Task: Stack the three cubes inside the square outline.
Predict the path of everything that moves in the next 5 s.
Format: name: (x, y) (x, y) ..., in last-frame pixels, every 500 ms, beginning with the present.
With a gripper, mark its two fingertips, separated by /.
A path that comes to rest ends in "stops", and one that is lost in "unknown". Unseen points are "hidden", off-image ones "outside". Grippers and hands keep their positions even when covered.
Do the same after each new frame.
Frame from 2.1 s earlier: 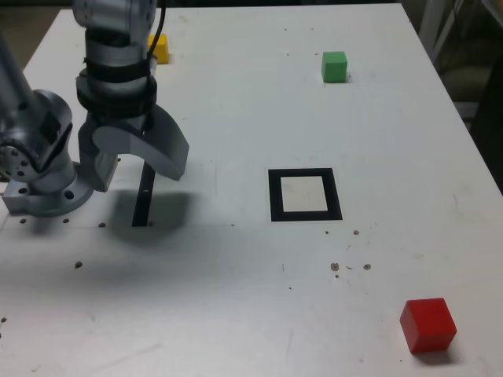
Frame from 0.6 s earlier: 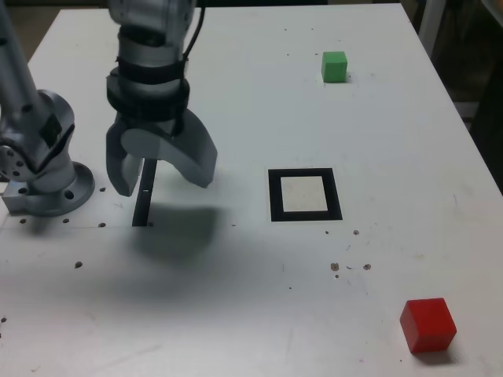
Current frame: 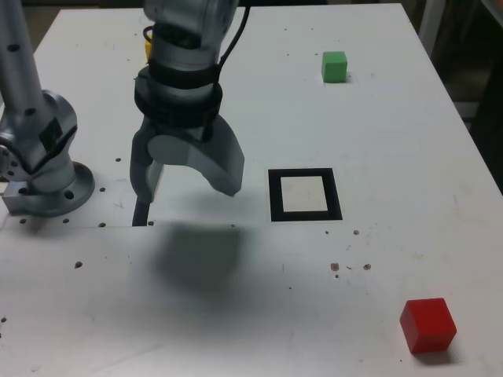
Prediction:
red cube: (428, 325) (428, 325) (428, 325) (428, 325) (428, 325) (428, 325) (428, 325) (428, 325) (428, 325) (424, 323) (413, 317)
gripper: (231, 206)/(156, 188) (246, 214)/(168, 196) (275, 223)/(193, 205) (315, 237)/(232, 220) (368, 269)/(279, 252) (417, 292)/(322, 279) (459, 308)/(362, 301) (468, 322)/(376, 316) (470, 330)/(387, 326) (441, 338)/(389, 336) (419, 334)/(391, 333)

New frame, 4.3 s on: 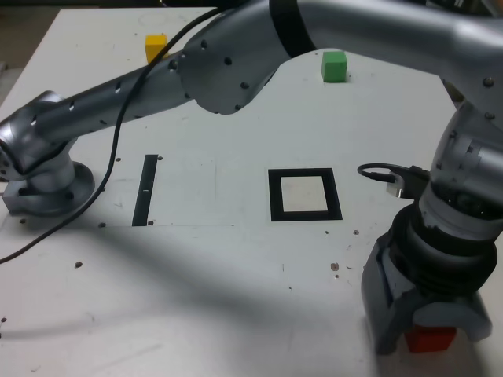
red cube: (428, 325) (418, 320) (407, 314) (375, 284) (332, 239) (314, 199) (303, 171) (304, 163) (305, 172) (304, 182) (305, 184)
gripper: (458, 337)/(388, 333) (420, 335)/(390, 334) (418, 332)/(389, 331) (386, 293)/(357, 291) (342, 249)/(313, 246) (319, 202)/(292, 199) (310, 180)/(284, 177) (312, 166)/(287, 163) (316, 189)/(292, 186) (313, 194)/(290, 191) (348, 196)/(290, 189)

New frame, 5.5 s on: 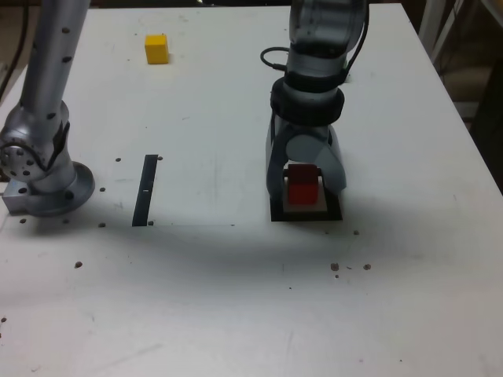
gripper: (349, 195)/(282, 188) (332, 152)/(266, 148) (292, 123)/(230, 117) (259, 110)/(197, 98) (239, 83)/(178, 74) (221, 63)/(163, 55) (209, 45)/(153, 37) (190, 27)/(136, 17) (181, 29)/(129, 18) (182, 43)/(132, 32) (177, 55)/(132, 44)

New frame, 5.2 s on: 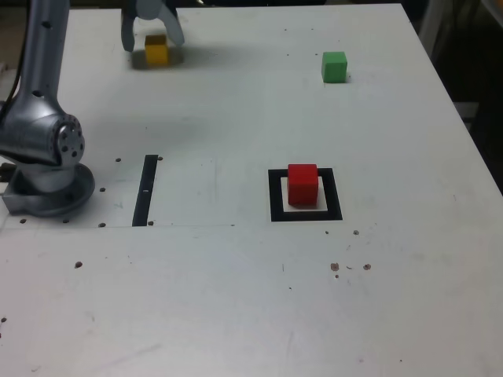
yellow cube: (156, 49) (156, 49) (159, 48) (163, 46) (175, 48) (191, 55) (216, 74) (241, 93) (269, 114) (289, 137) (299, 148)
gripper: (175, 55)/(134, 46) (160, 52)/(141, 48) (164, 52)/(148, 49) (171, 48)/(154, 46) (184, 45)/(166, 42) (200, 60)/(180, 57) (227, 80)/(207, 77) (253, 98)/(231, 95) (277, 122)/(254, 117) (302, 144)/(278, 139) (310, 155)/(286, 150)

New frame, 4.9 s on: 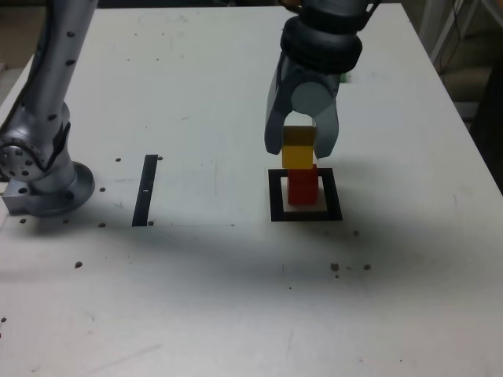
yellow cube: (298, 147) (301, 152) (305, 158) (306, 163) stops
gripper: (308, 153)/(284, 148) (313, 159)/(290, 154) (315, 164)/(292, 159) (355, 174)/(287, 159) (352, 168)/(283, 153) (343, 125)/(277, 114) (355, 84)/(292, 73) (363, 66)/(304, 56) (372, 56)/(317, 50) (369, 63)/(321, 58) (336, 77)/(317, 74)

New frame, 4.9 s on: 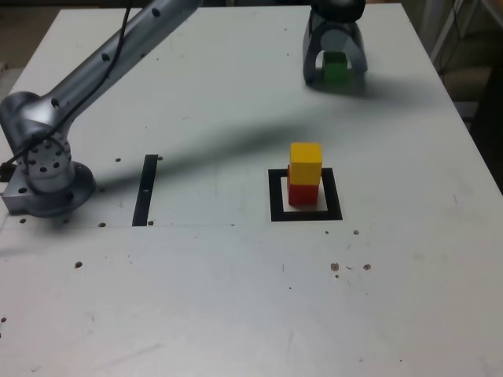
green cube: (334, 67) (333, 67) (329, 66) (326, 57) (320, 54) (313, 62) (308, 74) (303, 95) (299, 118) (303, 130) (307, 140)
gripper: (347, 80)/(318, 76) (337, 70)/(321, 68) (338, 69)/(322, 67) (336, 60)/(319, 57) (331, 60)/(312, 57) (322, 66)/(303, 62) (320, 81)/(298, 78) (320, 105)/(297, 102) (312, 125)/(288, 121) (316, 139)/(292, 135) (363, 149)/(291, 137)

